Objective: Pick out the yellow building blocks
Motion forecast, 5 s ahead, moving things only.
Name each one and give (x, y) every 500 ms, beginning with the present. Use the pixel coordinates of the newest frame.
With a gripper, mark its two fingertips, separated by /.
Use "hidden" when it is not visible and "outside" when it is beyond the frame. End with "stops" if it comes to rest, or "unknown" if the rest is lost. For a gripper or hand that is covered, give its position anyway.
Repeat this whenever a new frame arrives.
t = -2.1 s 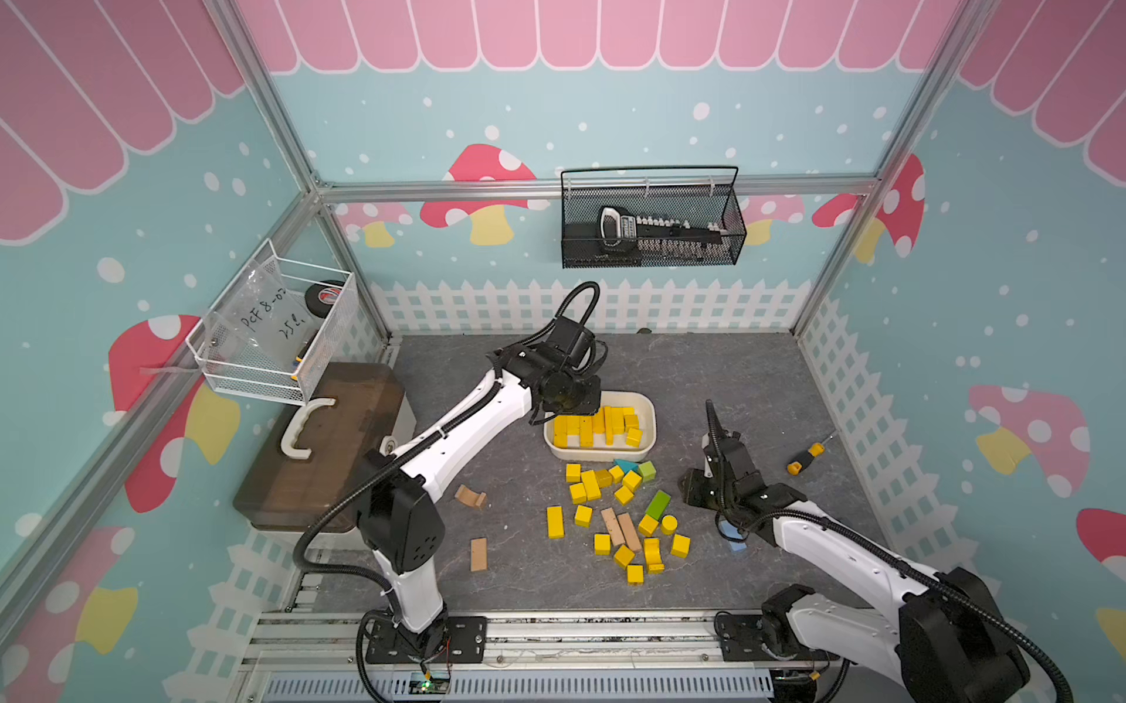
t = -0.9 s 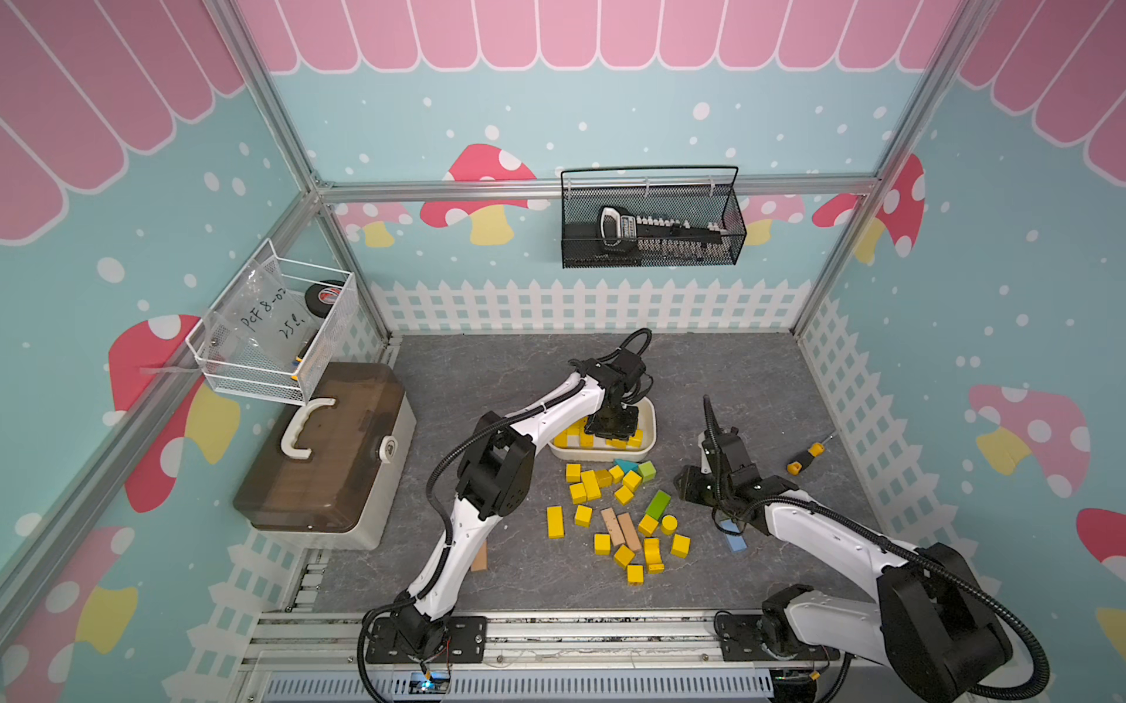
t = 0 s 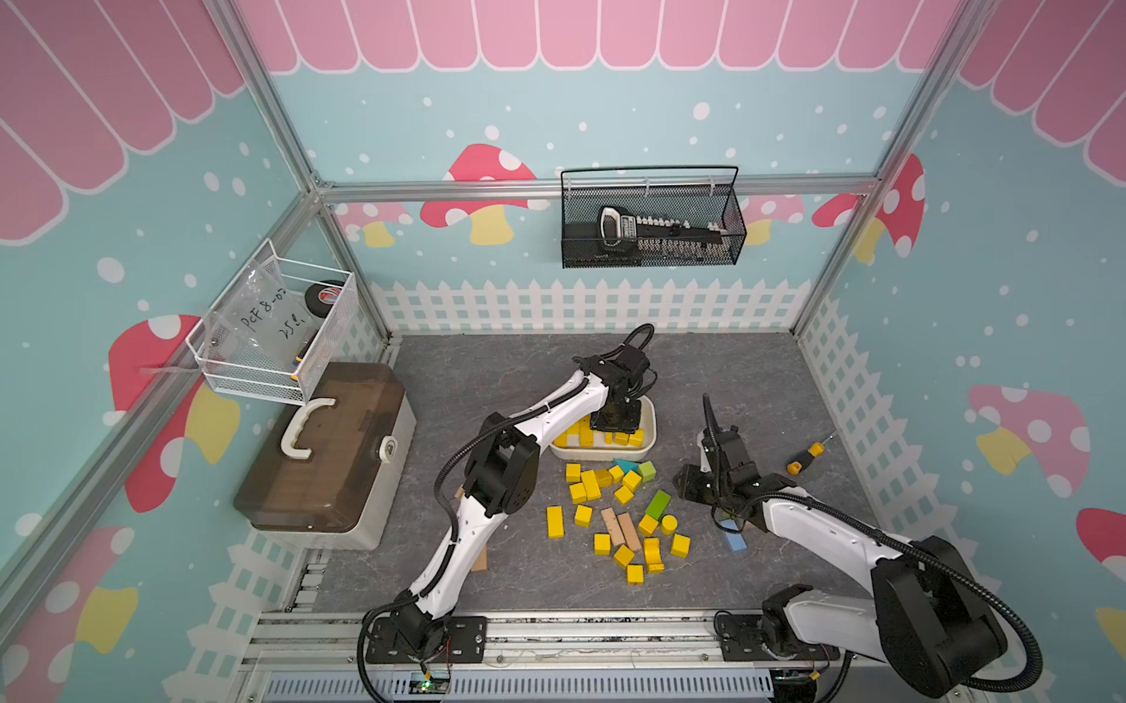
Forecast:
robot's left gripper: (615, 430)/(631, 431) (617, 424)/(635, 426) (560, 452)/(580, 455) (526, 449)/(568, 459) stops
robot's right gripper: (675, 480)/(691, 484) (675, 479)/(691, 483) (668, 482)/(684, 485) (661, 514)/(679, 515) (664, 525)/(684, 526) (664, 521)/(679, 522) (665, 520)/(676, 520) (658, 479)/(668, 478) (621, 434)/(631, 432) (601, 433)/(610, 431) (599, 436)/(608, 434)

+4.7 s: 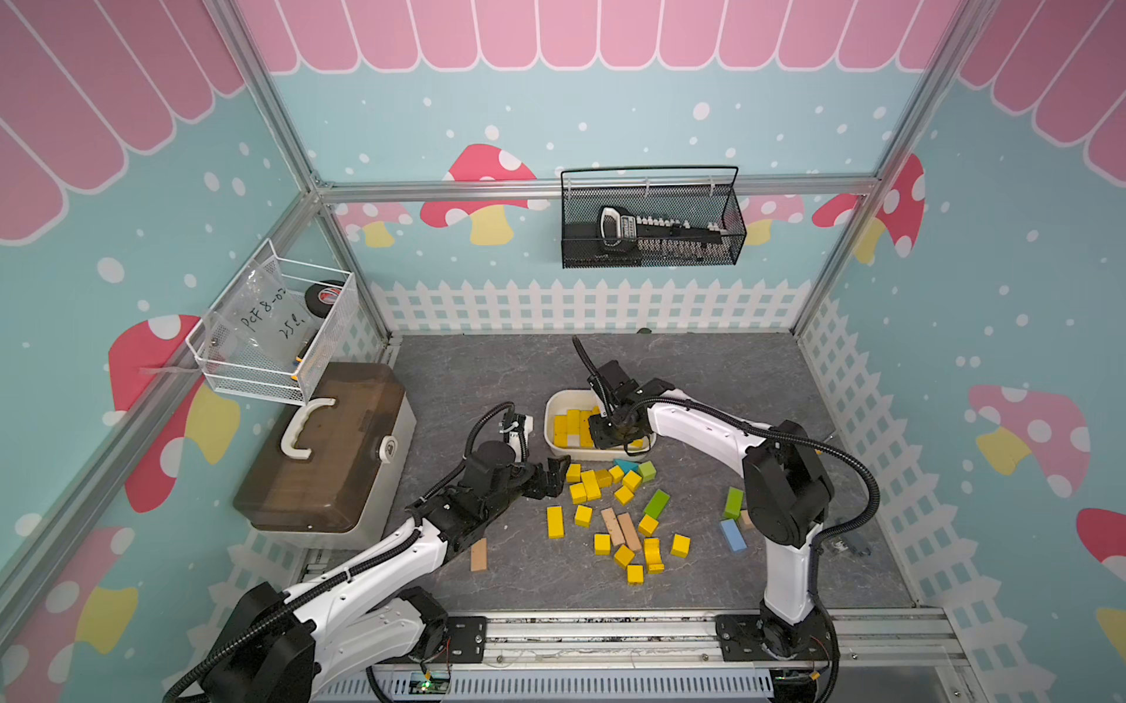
robot's right gripper: (598, 439)/(607, 437) (599, 434)/(608, 432) (601, 434)/(610, 432) (604, 435)/(621, 432) (640, 446)/(660, 442) (673, 501)/(692, 499) (677, 521)/(697, 521) (672, 527)/(692, 528) (674, 539)/(693, 541) (673, 544)/(688, 546) (669, 528)/(683, 528)

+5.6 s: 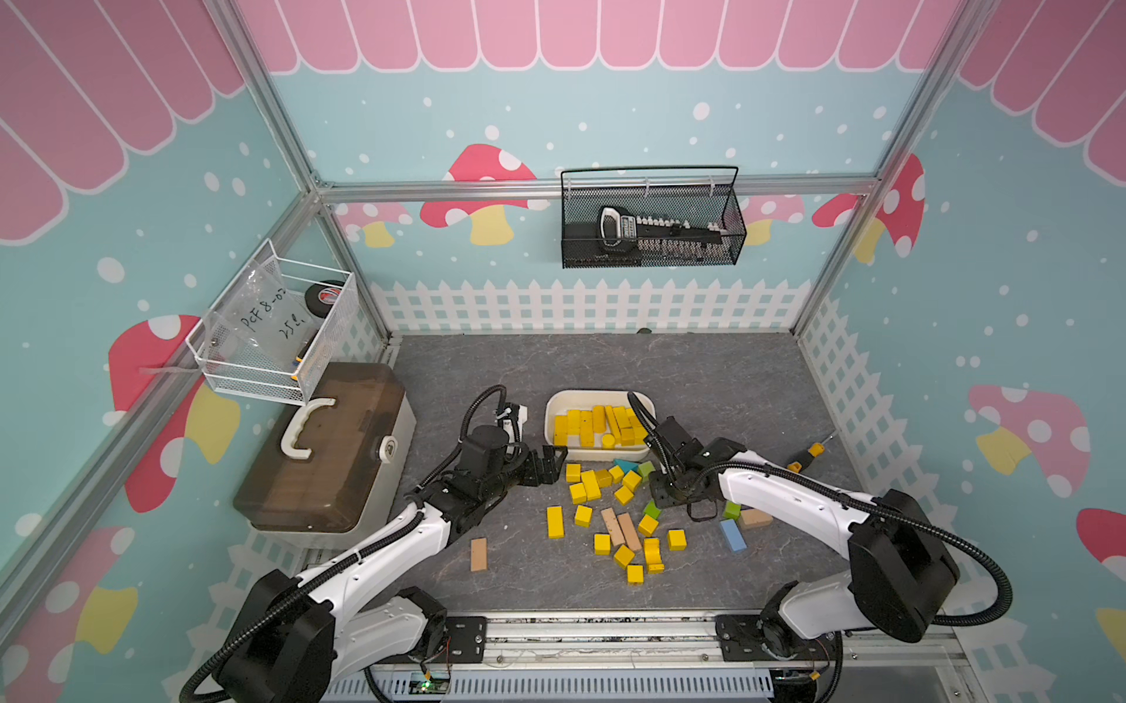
yellow cube block: (676, 540) (676, 540) (676, 540) (676, 540) (672, 532) hidden hidden hidden (603, 436) stops
robot's right gripper: (657, 494)/(674, 491) (651, 499)/(670, 496) (668, 536)/(688, 533) (667, 538)/(684, 536) (670, 538)/(682, 536) (642, 466)/(653, 465) (606, 428)/(617, 426) (601, 427)/(612, 425) (599, 428)/(613, 425) (615, 435)/(629, 433) (663, 475)/(678, 472)

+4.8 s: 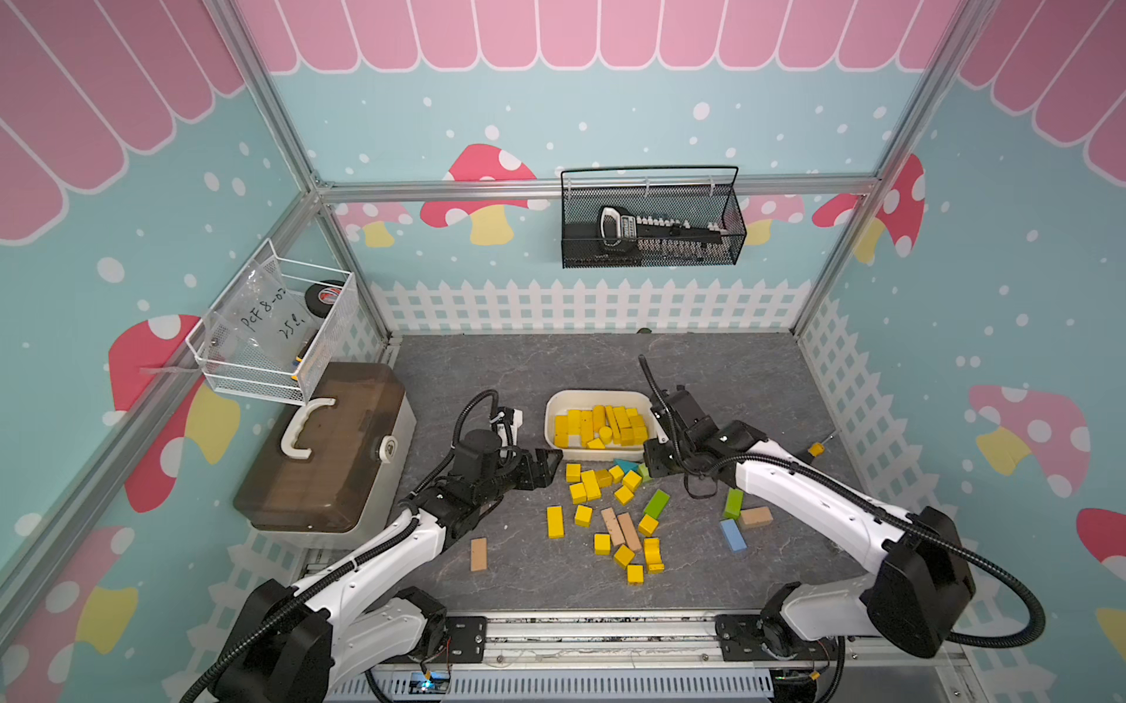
robot's left gripper: (530, 454)/(562, 454) (554, 452)/(590, 457) (556, 453)/(597, 461) (551, 459)/(591, 467) (551, 459)/(591, 467) (553, 456)/(594, 465) (549, 452)/(591, 461) (544, 456)/(586, 465) (549, 462)/(584, 468) (561, 466)/(584, 470) (564, 470)/(579, 473)
robot's right gripper: (646, 457)/(660, 454) (673, 485)/(688, 483) (675, 480)/(690, 479) (683, 483)/(711, 484) stops

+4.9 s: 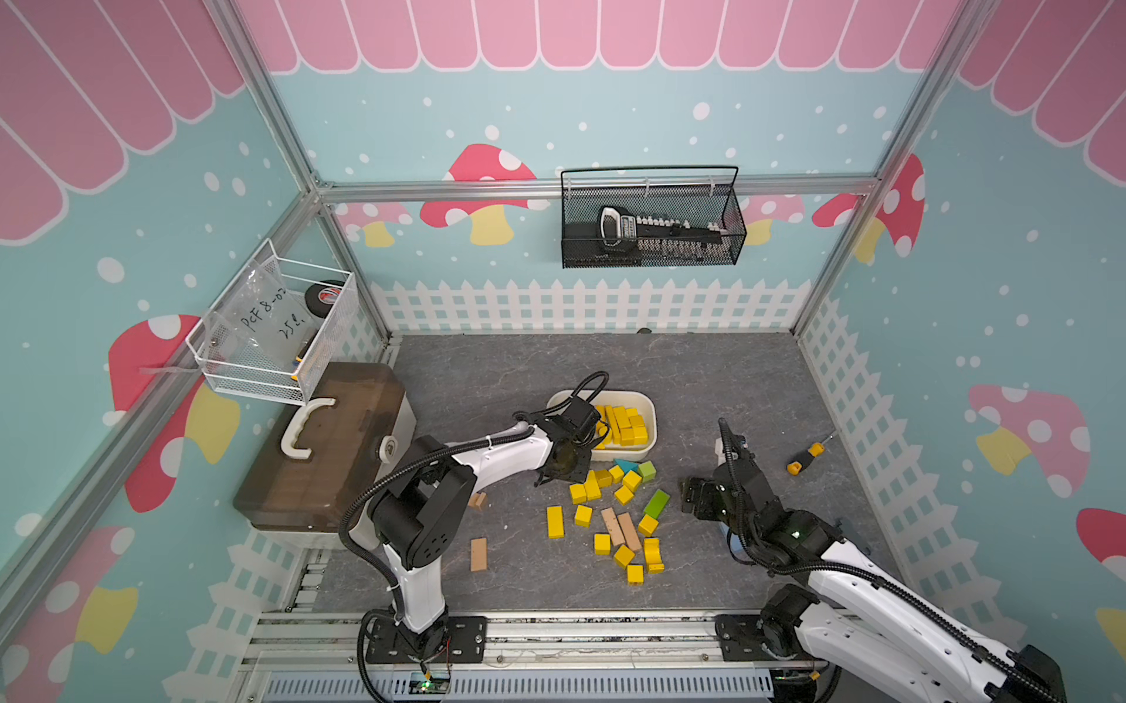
yellow cube block: hidden hidden hidden (531, 448) (552, 440) (569, 432) (571, 432) (573, 432) (574, 436) (574, 438) hidden
robot's left gripper: (563, 469)/(581, 473) (567, 471)/(579, 473) (539, 470)/(551, 469) (520, 456)/(532, 454) (547, 439)/(558, 439) (566, 432)/(578, 433) (564, 434)/(578, 436) (563, 434)/(579, 436) (561, 439)/(577, 440) (563, 487)/(580, 487) (570, 491)/(588, 490)

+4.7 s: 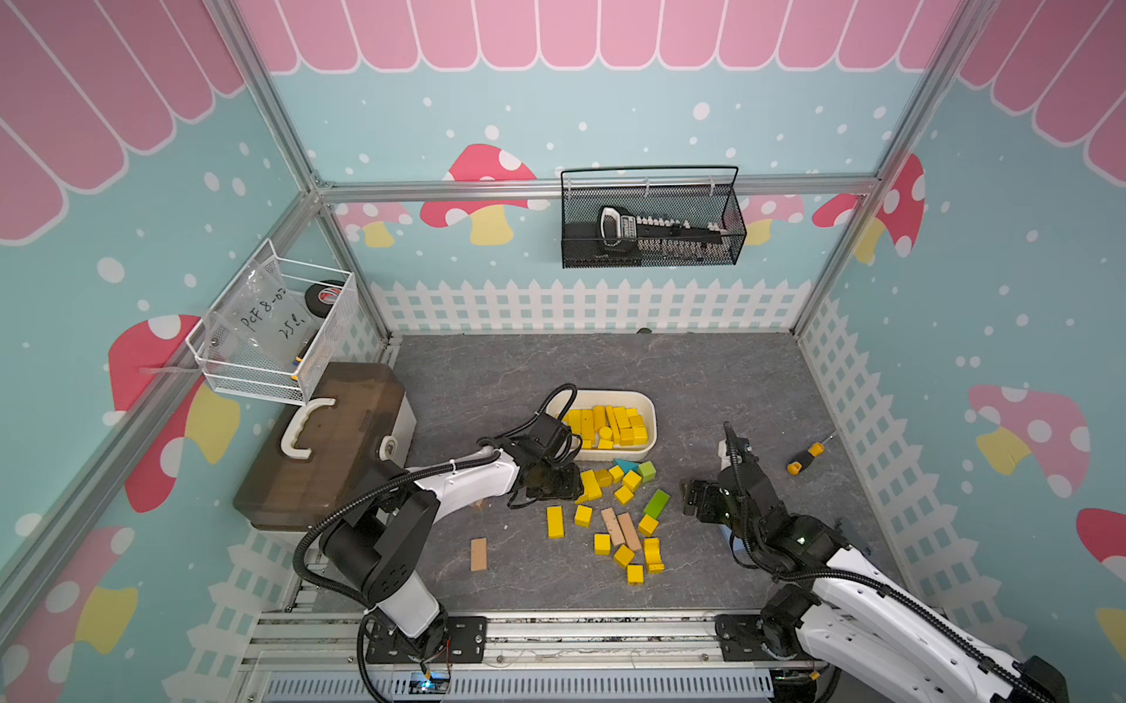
robot's left gripper: (565, 492)/(583, 492) (572, 488)/(590, 488) (564, 482)/(581, 482) (555, 483)/(576, 482) (558, 478)/(580, 478) (565, 475)/(584, 478) (562, 477)/(577, 480) (566, 478)/(578, 481) (574, 446)/(587, 448) (566, 429)/(579, 431) (562, 431)/(577, 434)

